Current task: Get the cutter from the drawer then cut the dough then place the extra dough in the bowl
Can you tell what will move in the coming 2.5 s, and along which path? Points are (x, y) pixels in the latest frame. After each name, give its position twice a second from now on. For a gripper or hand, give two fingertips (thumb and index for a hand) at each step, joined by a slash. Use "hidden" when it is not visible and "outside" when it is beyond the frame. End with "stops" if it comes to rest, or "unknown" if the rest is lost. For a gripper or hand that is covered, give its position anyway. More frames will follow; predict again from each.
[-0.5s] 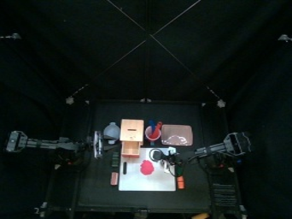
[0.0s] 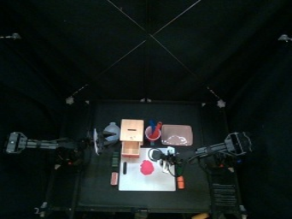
left gripper: (114, 141)/(115, 134) (109, 137)/(118, 126) (117, 127)/(120, 125) (126, 121)/(130, 121) (129, 118)/(133, 118) (130, 122)/(134, 121)
right gripper: (161, 166)/(163, 159) (148, 167)/(150, 158) (143, 167)/(145, 159) (139, 168)/(140, 160) (135, 169)/(136, 161) (132, 167)/(134, 160)
hand on the left: outside outside outside (98, 211)/(106, 200) (104, 208)/(110, 198) (107, 213)/(113, 202)

